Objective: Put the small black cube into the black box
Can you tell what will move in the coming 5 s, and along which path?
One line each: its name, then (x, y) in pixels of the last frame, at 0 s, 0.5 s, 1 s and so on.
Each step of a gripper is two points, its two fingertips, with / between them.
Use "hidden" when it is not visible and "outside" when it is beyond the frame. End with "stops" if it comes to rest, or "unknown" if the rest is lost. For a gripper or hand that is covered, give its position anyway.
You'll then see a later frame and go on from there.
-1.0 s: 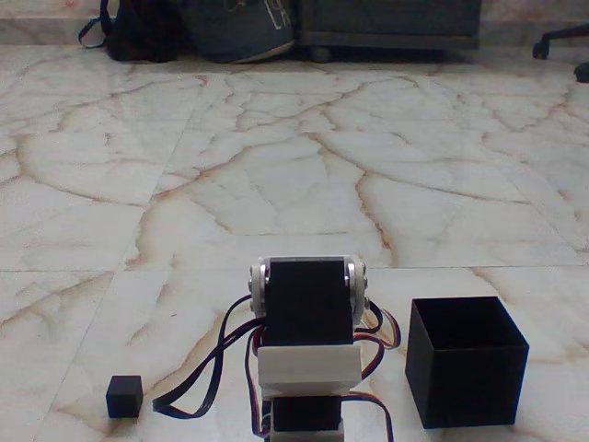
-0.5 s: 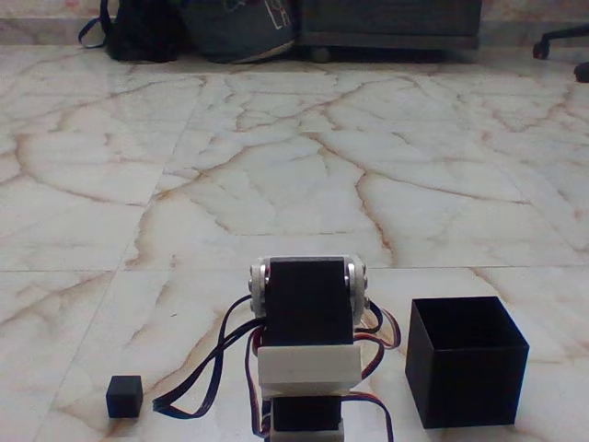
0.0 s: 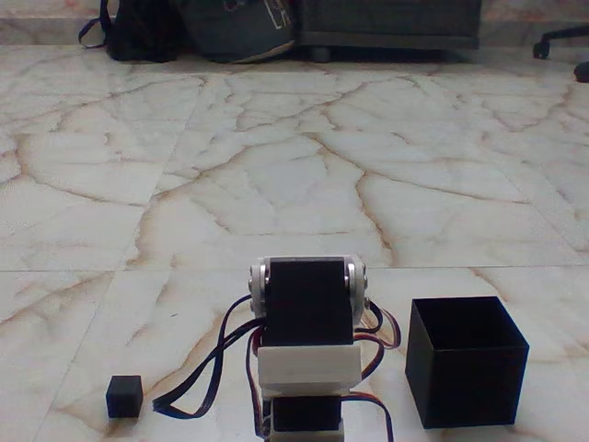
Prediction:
small black cube: (124, 396) (124, 396) (124, 396) (124, 396) (124, 396) (132, 381) (219, 298) (312, 278) (397, 277) (445, 315) hidden
gripper: outside (260, 402)/(261, 395) (163, 388)/(167, 379) (130, 412)/(134, 404) (133, 433)/(138, 425) (128, 417)/(130, 413) (218, 326)/(220, 323) (307, 301)/(308, 298) (399, 298)/(401, 294) (483, 310)/(484, 306) (402, 298)/(403, 293)

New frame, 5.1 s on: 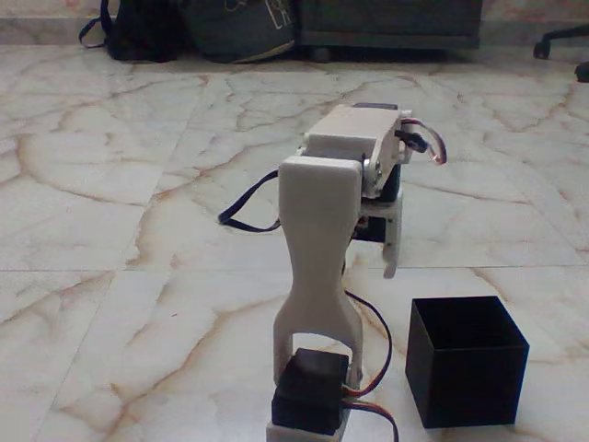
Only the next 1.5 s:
gripper: (375, 304)/(376, 298) (312, 396)/(313, 388) outside outside

